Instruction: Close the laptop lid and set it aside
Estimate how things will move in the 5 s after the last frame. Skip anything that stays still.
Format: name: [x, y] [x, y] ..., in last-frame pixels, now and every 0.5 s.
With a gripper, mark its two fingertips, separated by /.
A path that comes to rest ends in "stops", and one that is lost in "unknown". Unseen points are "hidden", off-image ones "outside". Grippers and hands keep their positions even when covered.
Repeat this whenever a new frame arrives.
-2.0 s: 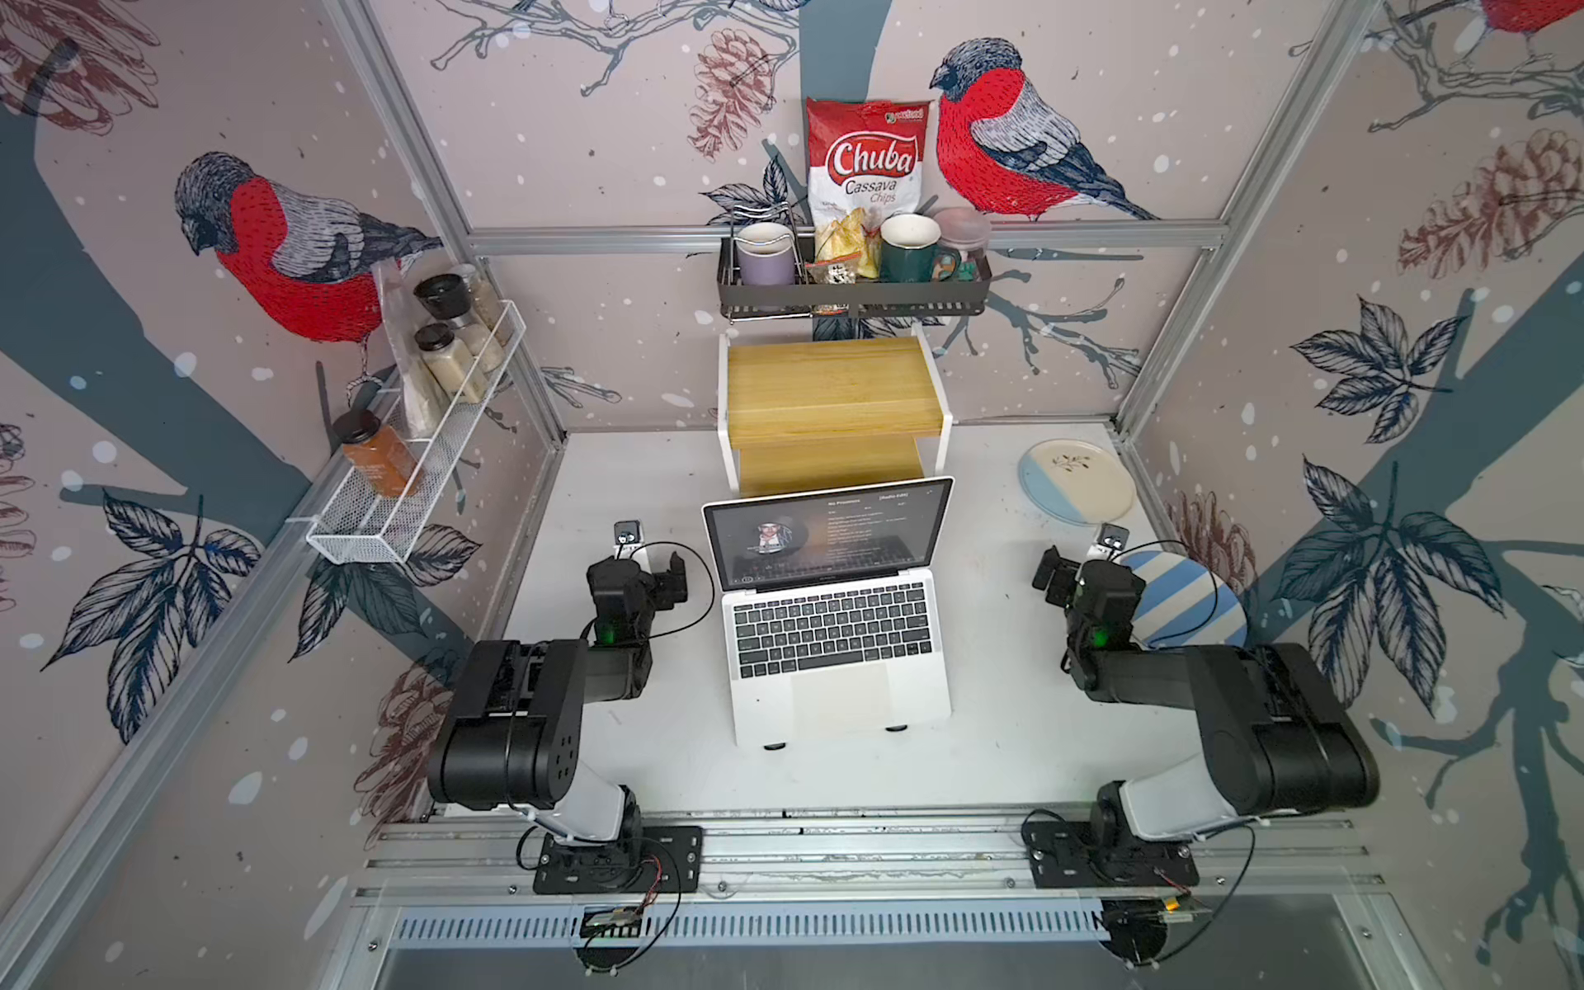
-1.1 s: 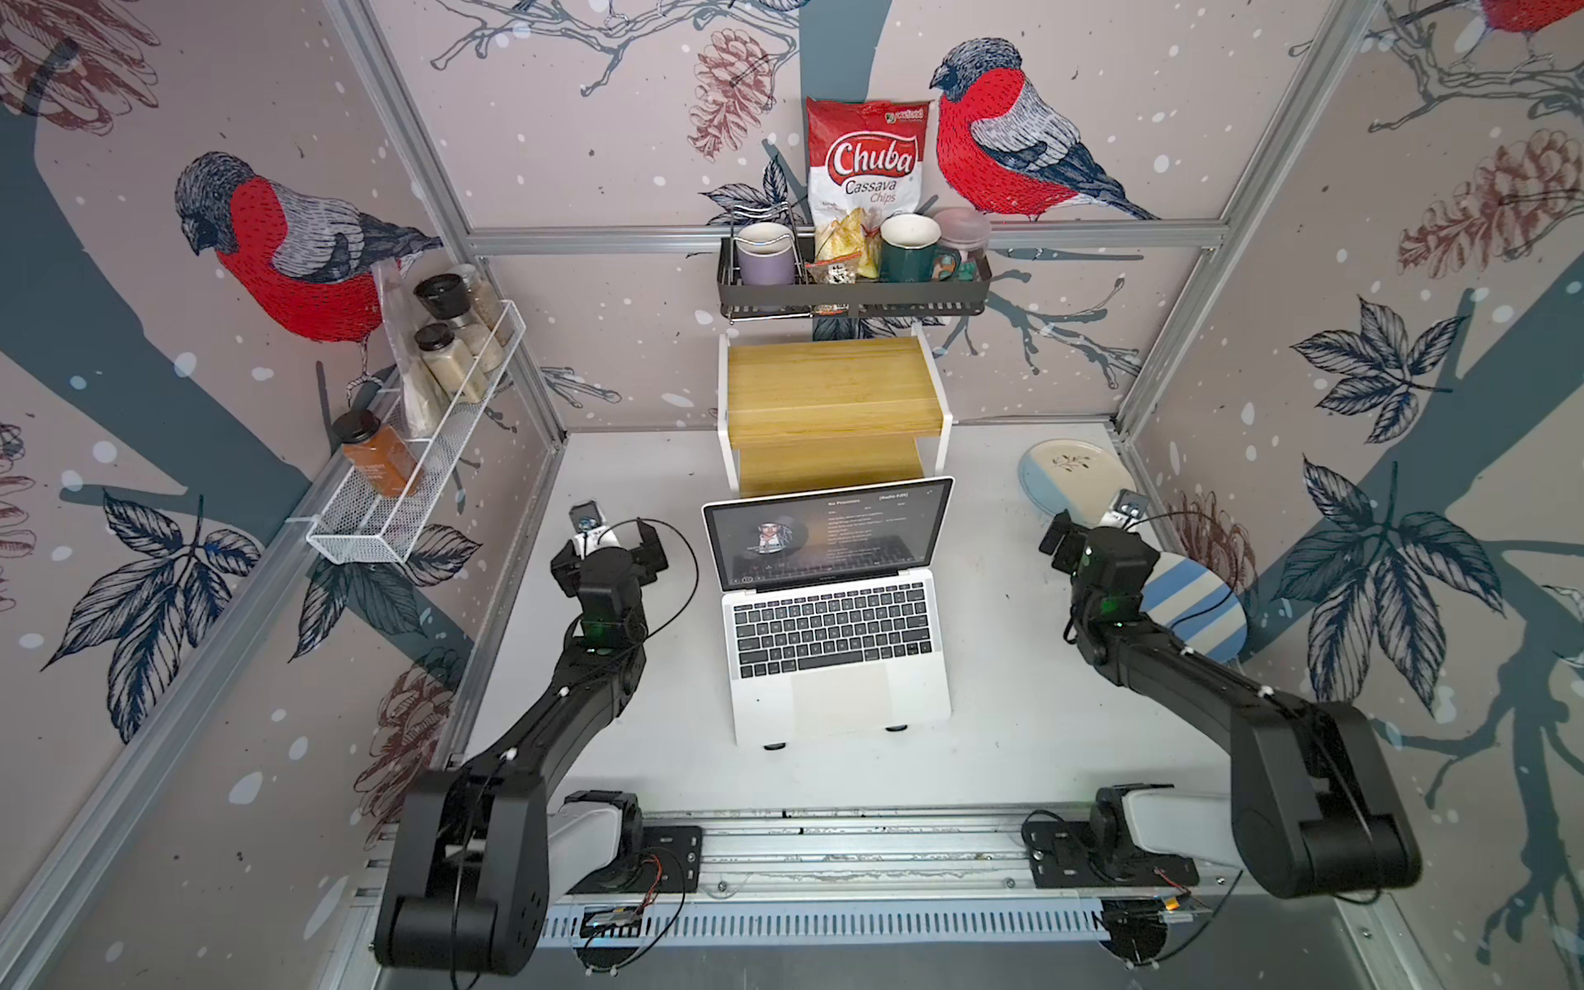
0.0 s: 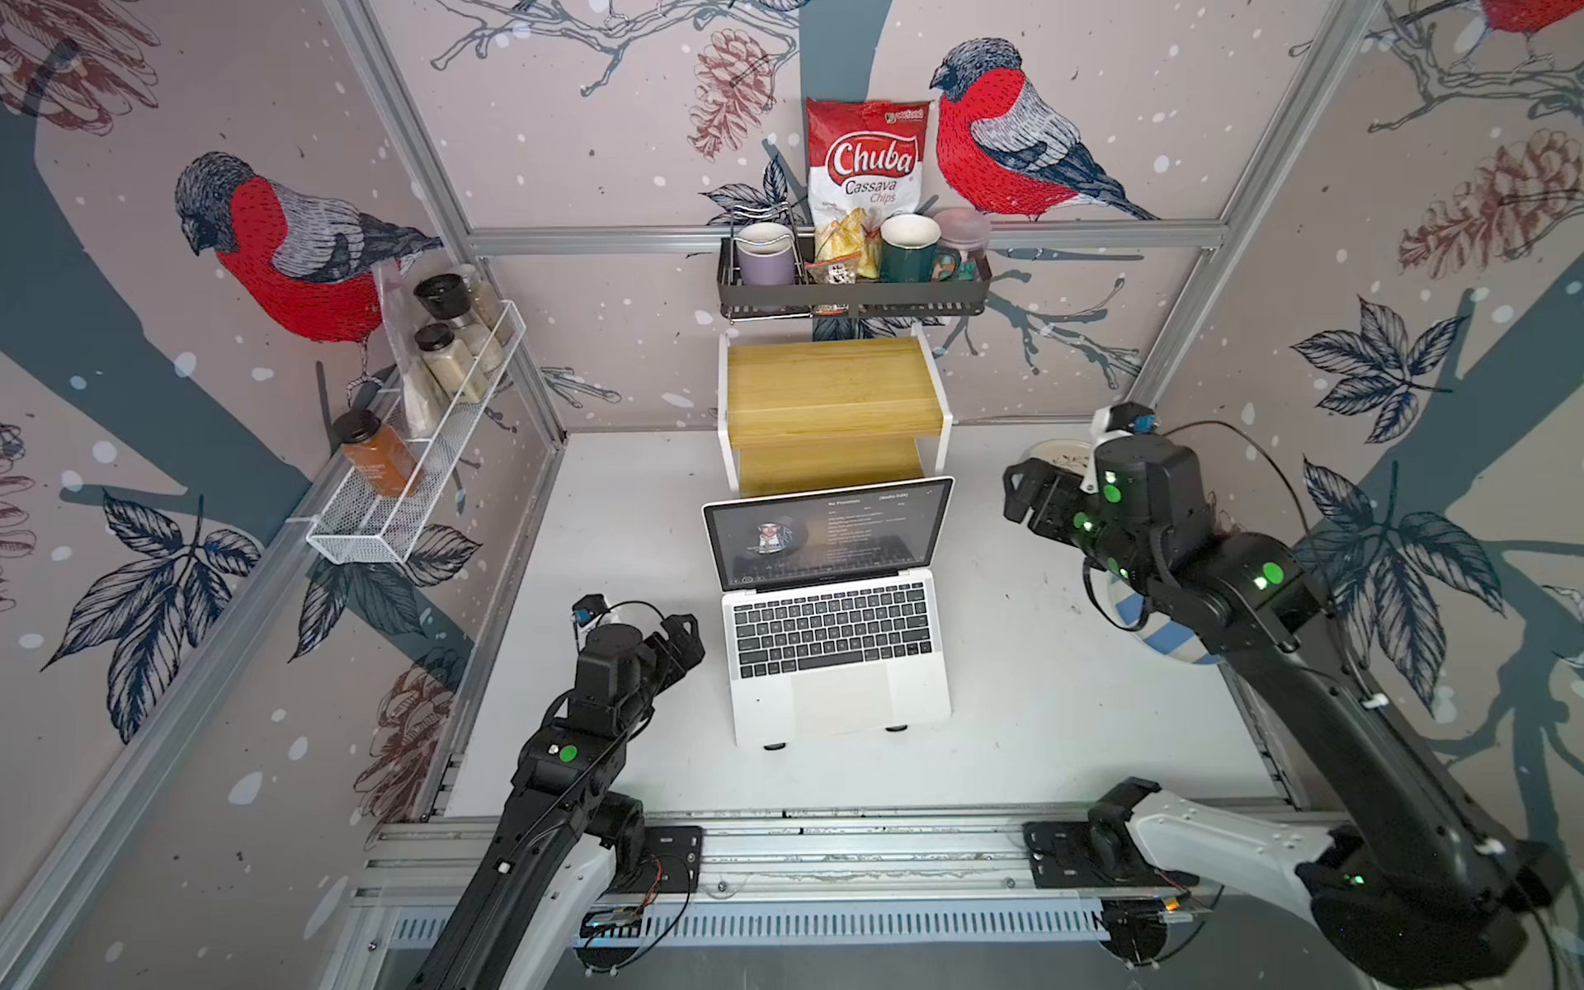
silver laptop: [834, 611] [834, 611] [834, 612] [834, 620] [836, 643] [837, 656] stops
robot's left gripper: [643, 652]/[692, 618] [675, 668]/[718, 641] [699, 669]/[738, 650] [708, 678]/[743, 660] [701, 678]/[735, 659] [658, 673]/[701, 646] [624, 664]/[673, 630] [649, 664]/[698, 633] [688, 663]/[732, 636] [694, 662]/[736, 637] [711, 660]/[748, 637]
robot's right gripper: [1008, 474]/[1071, 495] [879, 416]/[920, 416] [835, 450]/[870, 445] [823, 487]/[858, 478] [824, 524]/[860, 513] [824, 575]/[860, 561] [835, 622]/[868, 610] [847, 652]/[876, 644] [870, 638]/[903, 635] [889, 621]/[938, 621] [933, 604]/[969, 621]

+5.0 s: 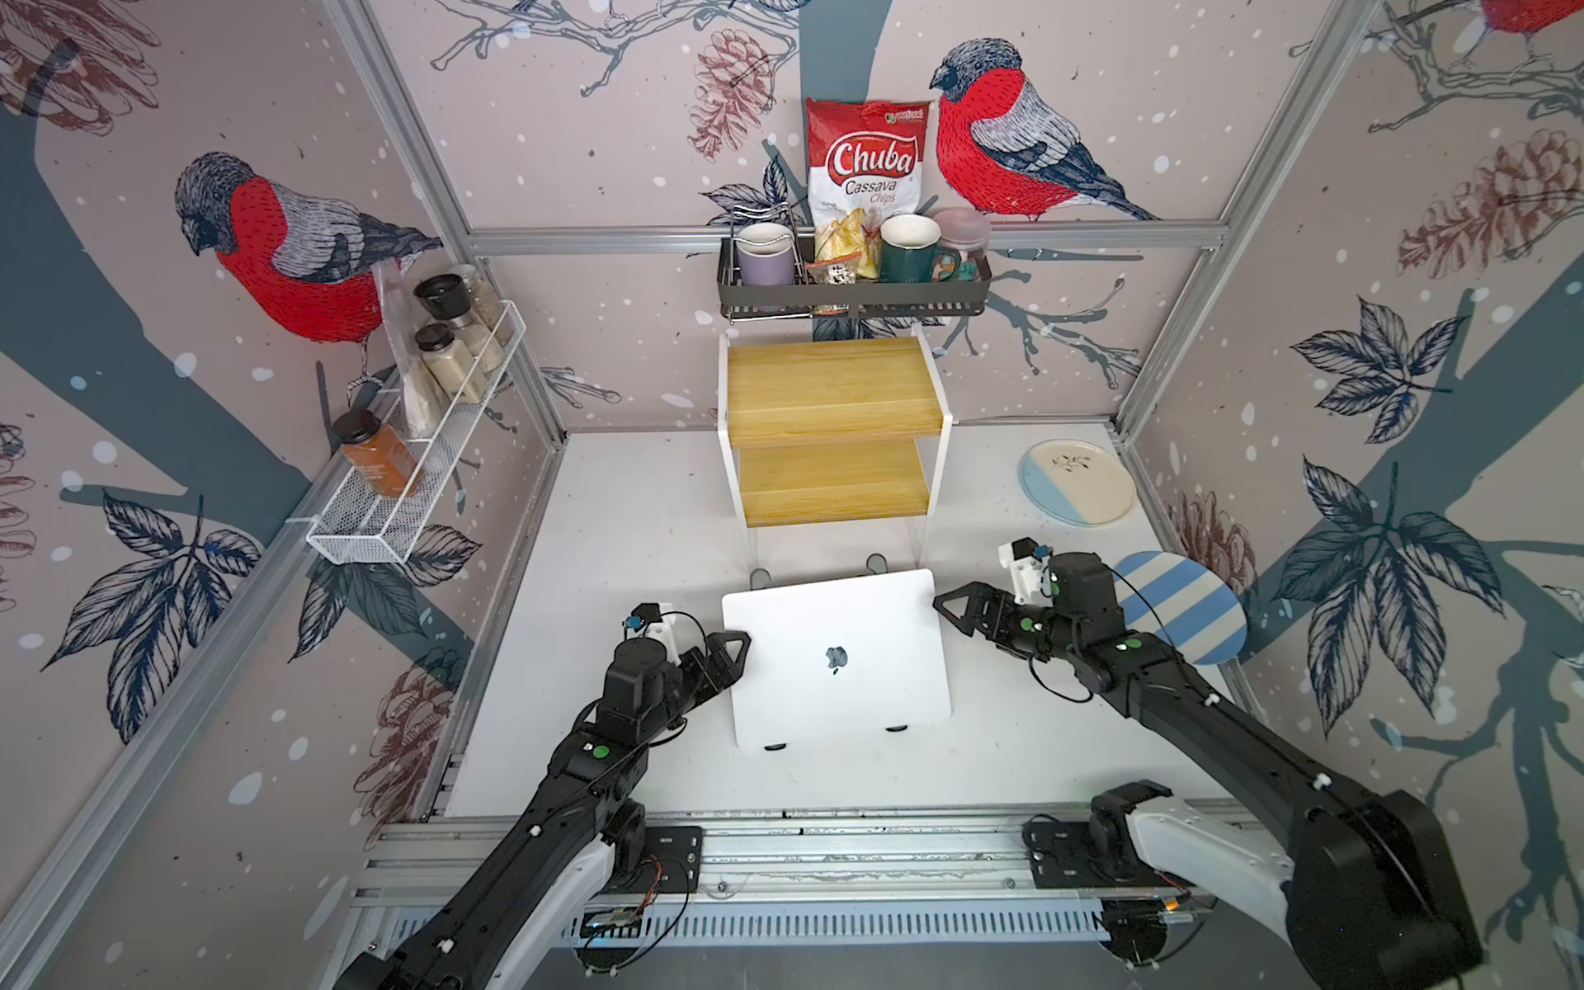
silver laptop: [837, 658] [837, 658] [830, 661] [818, 659] [809, 653] [803, 655] [801, 657] [823, 640] [899, 583] [937, 464] [966, 404]
robot's left gripper: [710, 661]/[747, 637] [726, 662]/[760, 642] [730, 666]/[765, 646] [718, 667]/[752, 644] [708, 665]/[742, 641] [706, 666]/[739, 641] [700, 668]/[736, 642] [658, 633]/[701, 607] [628, 614]/[676, 592] [656, 609]/[707, 589] [661, 614]/[719, 603]
robot's right gripper: [936, 603]/[972, 621] [910, 623]/[941, 637] [895, 643]/[919, 650] [892, 638]/[910, 641] [880, 632]/[893, 633] [864, 638]/[874, 637] [857, 636]/[859, 636] [884, 616]/[888, 617] [993, 584]/[995, 584] [1048, 483]/[1048, 485] [1037, 432]/[1037, 438]

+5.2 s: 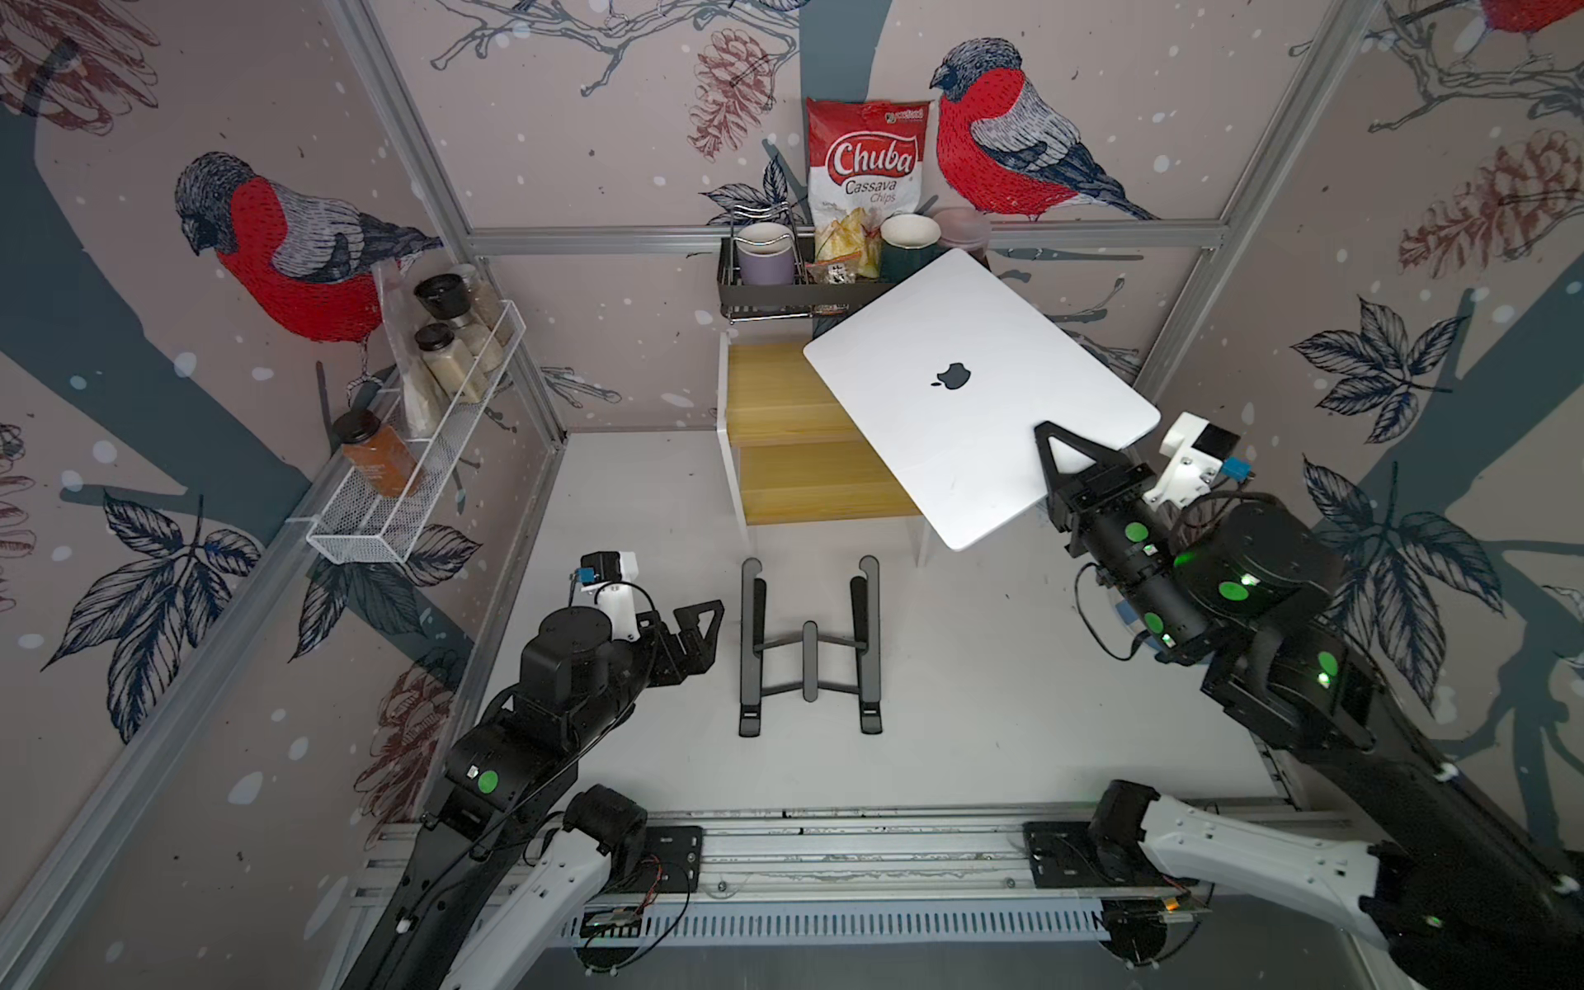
silver laptop: [975, 396] [981, 377] [965, 376] [934, 387] [879, 396] [856, 398] [845, 404] stops
robot's left gripper: [660, 615]/[720, 605] [649, 628]/[709, 617] [640, 631]/[700, 619] [639, 632]/[699, 620] [643, 632]/[703, 619] [643, 632]/[703, 619] [642, 632]/[703, 621] [641, 632]/[702, 620] stops
robot's right gripper: [1042, 427]/[1041, 433] [1031, 413]/[1030, 421] [1012, 415]/[1009, 424] [987, 423]/[985, 432] [908, 424]/[908, 432] [880, 425]/[880, 434] [868, 431]/[868, 447] [867, 437]/[867, 463] [859, 426]/[861, 462] [850, 421]/[858, 471] [852, 422]/[877, 478]

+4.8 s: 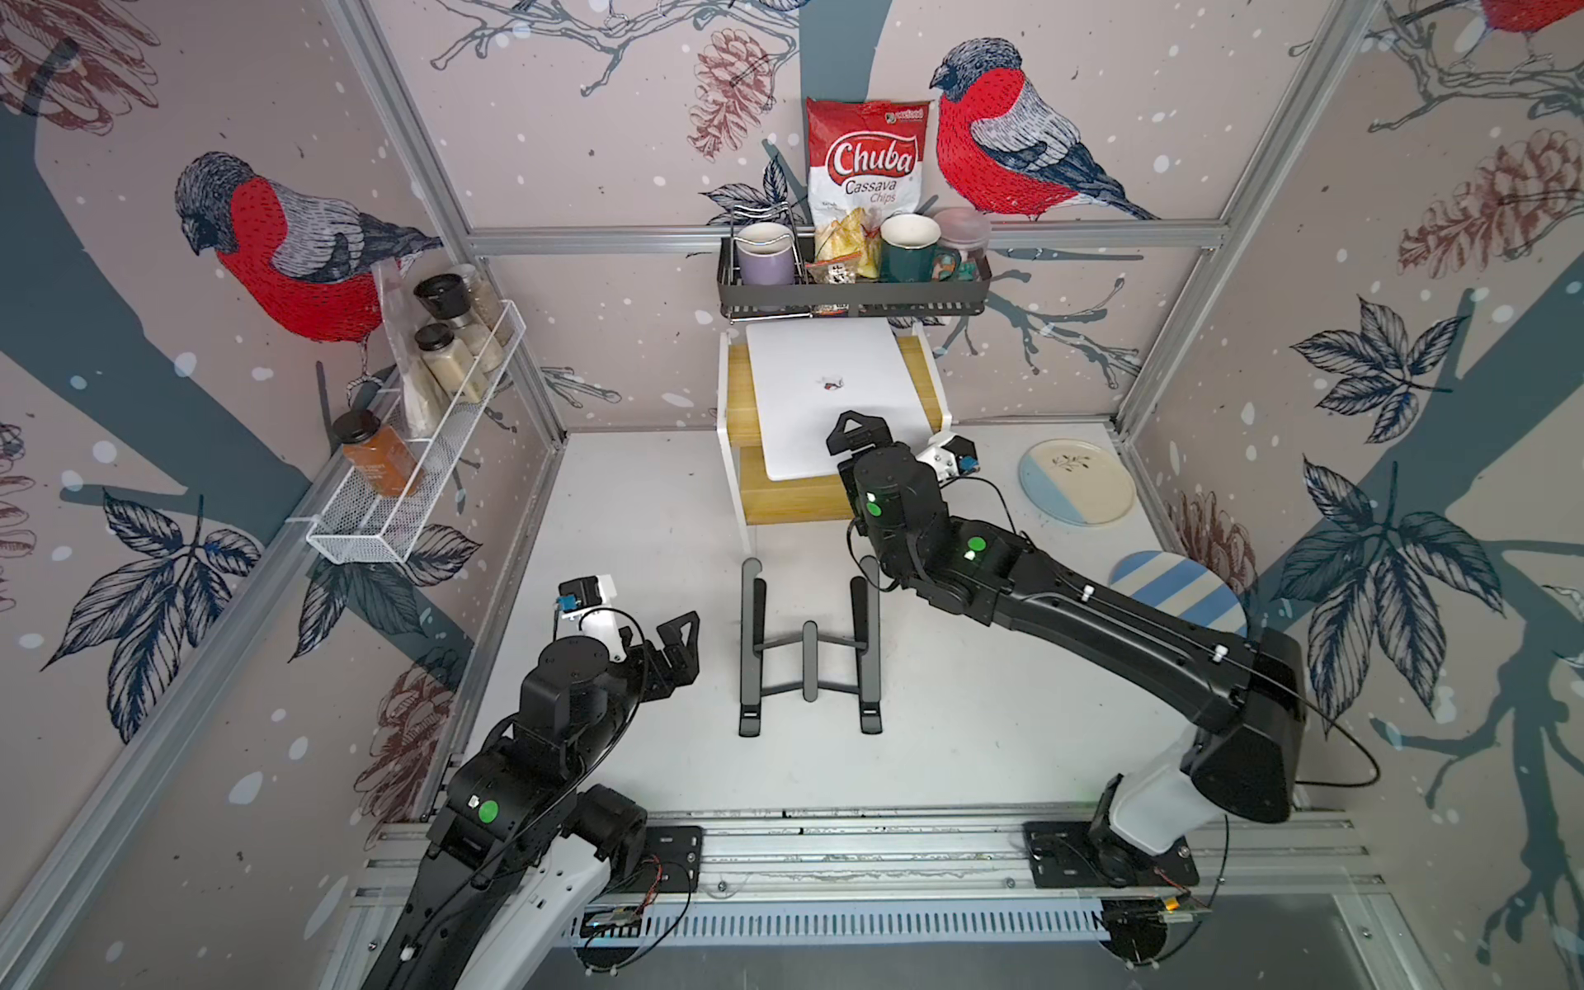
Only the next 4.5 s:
robot's left gripper: [632, 630]/[695, 616] [628, 629]/[693, 614] [630, 605]/[697, 586] [594, 565]/[669, 546] [551, 561]/[620, 539] [561, 599]/[622, 583] [586, 576]/[646, 561] stops
robot's right gripper: [845, 416]/[867, 474] [876, 437]/[907, 490] [958, 504]/[1005, 533] [1027, 535]/[1103, 556] [1075, 531]/[1142, 562] [1053, 544]/[1118, 565] [1047, 550]/[1111, 568] [1028, 555]/[1093, 566] [1036, 553]/[1101, 563] [1041, 553]/[1102, 565]

